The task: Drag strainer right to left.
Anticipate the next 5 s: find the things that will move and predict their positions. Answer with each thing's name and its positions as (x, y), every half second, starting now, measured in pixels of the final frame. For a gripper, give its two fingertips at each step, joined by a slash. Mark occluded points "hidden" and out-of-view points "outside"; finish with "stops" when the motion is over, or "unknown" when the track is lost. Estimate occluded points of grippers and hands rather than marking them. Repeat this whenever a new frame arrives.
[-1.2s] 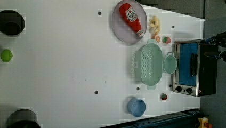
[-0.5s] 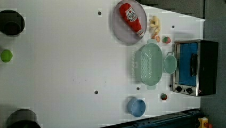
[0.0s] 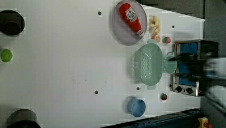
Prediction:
green oval strainer: (148, 65) (148, 65) (147, 64) (147, 64) (141, 65) (137, 67) (133, 69) (126, 71) (118, 72) (109, 73) (101, 71)
black robot gripper: (168, 60)/(176, 75) (159, 60)/(164, 75) (150, 61)/(152, 75) (140, 61)/(140, 75) (134, 60)/(134, 76) (131, 63)/(132, 78) (126, 64)/(127, 80) (118, 66)/(119, 82) (108, 65)/(109, 82) (98, 64)/(99, 82) (88, 60)/(88, 79)

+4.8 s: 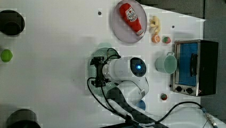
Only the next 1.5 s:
green oval strainer: (104, 72) (96, 69) (85, 73) (85, 73)
black robot gripper: (93, 63)/(93, 82) (82, 57)/(81, 76) (73, 68)/(75, 87) (93, 68)/(97, 86)

